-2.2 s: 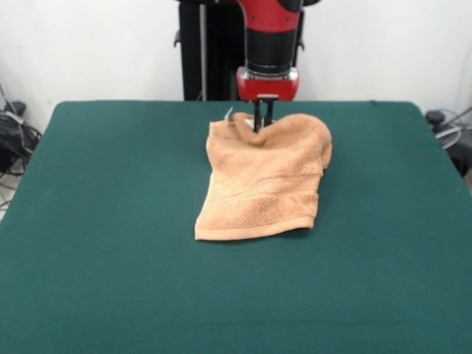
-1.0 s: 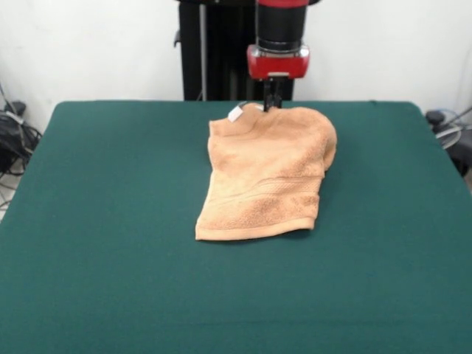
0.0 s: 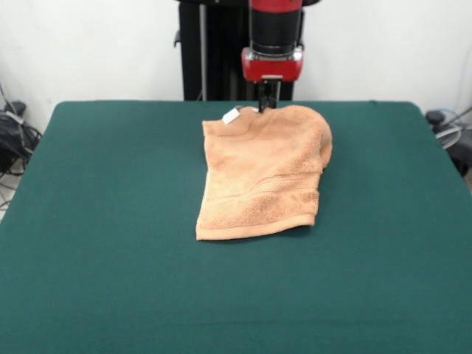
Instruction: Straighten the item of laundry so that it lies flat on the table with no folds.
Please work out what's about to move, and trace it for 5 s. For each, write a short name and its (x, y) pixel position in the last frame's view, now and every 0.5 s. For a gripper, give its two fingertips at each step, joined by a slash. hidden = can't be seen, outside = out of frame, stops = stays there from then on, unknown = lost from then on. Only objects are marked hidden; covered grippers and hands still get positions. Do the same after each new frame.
gripper: (271, 112)/(271, 112) (271, 113)/(271, 113) (270, 113)/(270, 113) (268, 114)/(268, 114) (268, 113)/(265, 113) (276, 113)/(254, 113) (277, 113)/(255, 113) (274, 112)/(252, 112) (266, 103)/(243, 102) (265, 102)/(241, 101) (268, 107)/(244, 106)

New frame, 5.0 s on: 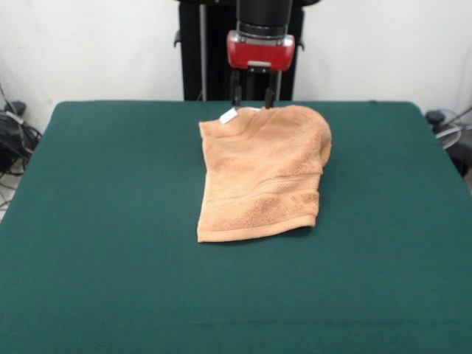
gripper: (268, 106)/(244, 105) (267, 111)/(244, 110) (267, 113)/(244, 112) (269, 116)/(246, 115) (270, 121)/(247, 120) (270, 122)/(248, 122) (270, 124)/(247, 123) (269, 124)/(246, 123) (268, 124)/(245, 123) (261, 123)/(238, 122) (256, 122)/(233, 121)

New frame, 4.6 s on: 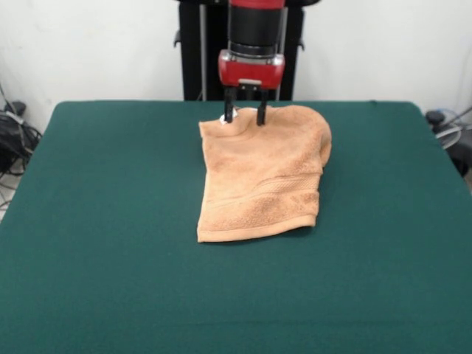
gripper: (260, 123)/(236, 121) (256, 122)/(232, 120) (256, 122)/(232, 120) (263, 123)/(239, 121) (271, 123)/(248, 122) (271, 123)/(247, 121) (275, 120)/(251, 119) (294, 118)/(270, 118) (305, 119)/(280, 118) (307, 119)/(282, 118) (315, 120)/(291, 119)

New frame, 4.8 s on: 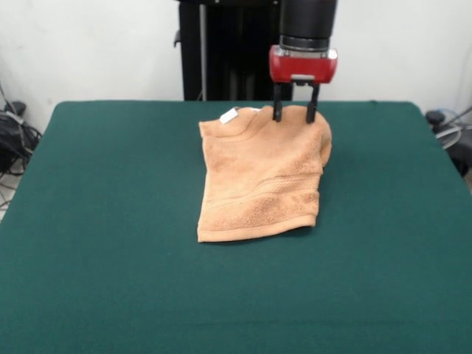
gripper: (309, 120)/(285, 119) (322, 120)/(298, 120) (325, 120)/(301, 120) (332, 106)/(307, 106) (330, 87)/(304, 87) (328, 93)/(303, 93) (337, 100)/(313, 100) (341, 100)/(318, 101) (342, 100)/(319, 101) (343, 106)/(319, 107) (340, 121)/(316, 122)

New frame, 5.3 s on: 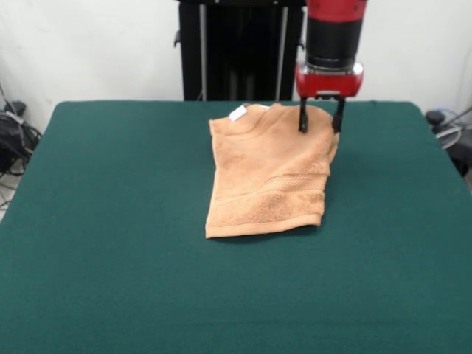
gripper: (335, 130)/(311, 131) (328, 137)/(305, 137) (328, 141)/(304, 141) (328, 141)/(305, 140) (328, 141)/(305, 140) (328, 141)/(305, 140) (326, 139)/(303, 139) (323, 139)/(300, 138) (318, 139)/(295, 138) (314, 138)/(291, 138) (310, 138)/(287, 138)

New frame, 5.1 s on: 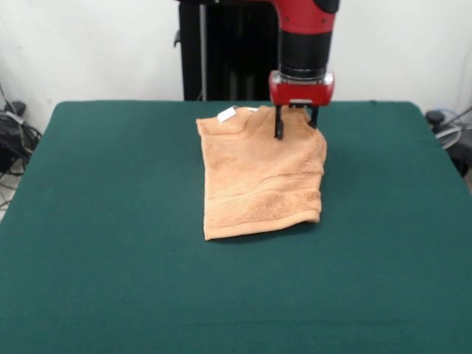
gripper: (310, 138)/(286, 137) (305, 137)/(282, 137) (305, 137)/(282, 136) (305, 131)/(281, 131) (305, 116)/(280, 115) (305, 112)/(279, 111) (318, 116)/(294, 116) (334, 123)/(311, 124) (331, 131)/(309, 132) (322, 132)/(300, 133) (311, 134)/(289, 134)

